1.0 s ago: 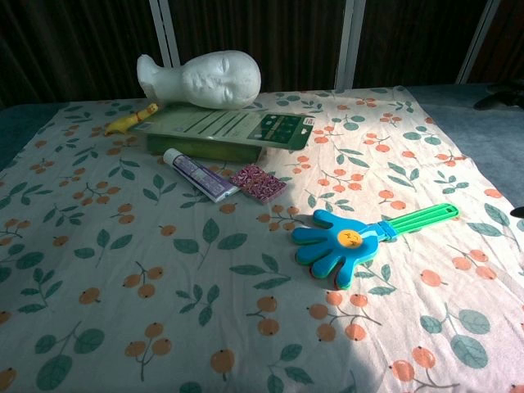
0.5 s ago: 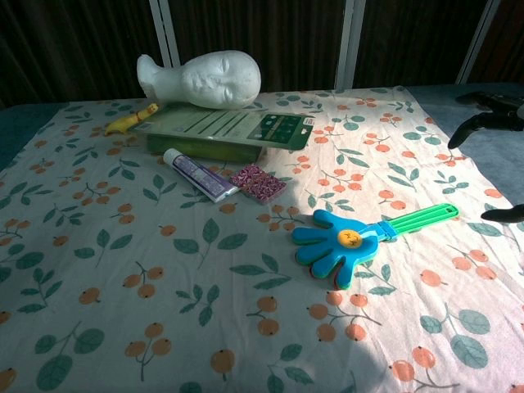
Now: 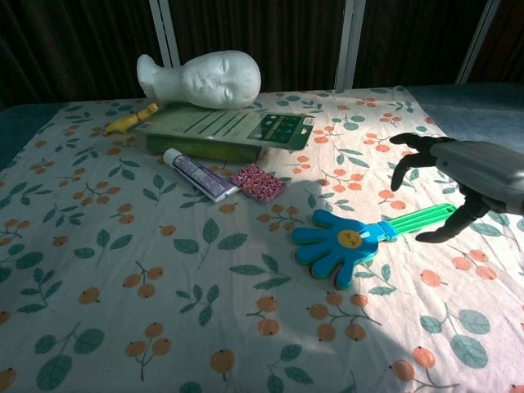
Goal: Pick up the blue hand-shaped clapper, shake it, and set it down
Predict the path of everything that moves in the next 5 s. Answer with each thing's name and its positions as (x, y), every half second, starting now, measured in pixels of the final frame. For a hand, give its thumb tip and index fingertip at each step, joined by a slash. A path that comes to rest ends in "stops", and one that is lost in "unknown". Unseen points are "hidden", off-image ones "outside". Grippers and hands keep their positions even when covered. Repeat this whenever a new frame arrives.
blue hand-shaped clapper: (363, 237) (361, 236) (355, 231) (355, 225) (356, 214) (362, 188) (360, 168) (386, 100) (478, 33) (481, 44) (422, 106)
five-fingered robot hand: (417, 238)/(394, 189) (376, 249)/(362, 214) (369, 240)/(357, 214) (370, 232)/(359, 212) (372, 220)/(363, 203) (381, 194)/(374, 176) (383, 175)/(375, 155) (411, 116)/(404, 87) (482, 91)/(478, 67) (488, 96)/(481, 69) (448, 121)/(441, 93)

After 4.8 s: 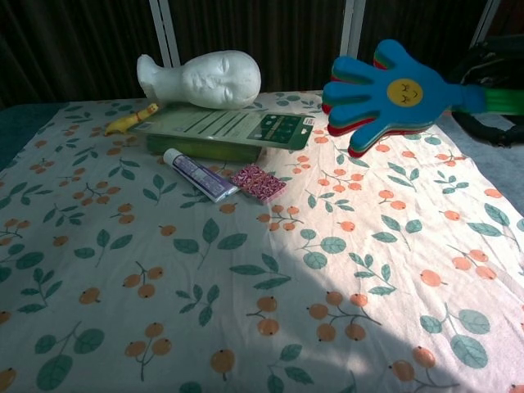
blue hand-shaped clapper: (427, 97) (415, 119) (455, 51) (434, 86) (411, 132) (447, 50) (431, 65) (388, 136) (361, 195) (365, 215) (368, 219)
five-fingered robot hand: (453, 114)/(446, 84) (442, 132)/(433, 105) (473, 106)/(461, 93) (455, 112)/(447, 91) (438, 143)/(428, 119) (469, 106)/(457, 100) (458, 98)/(457, 110) (412, 151)/(409, 147) (381, 202)/(375, 184) (392, 229)/(373, 182) (447, 227)/(411, 130)

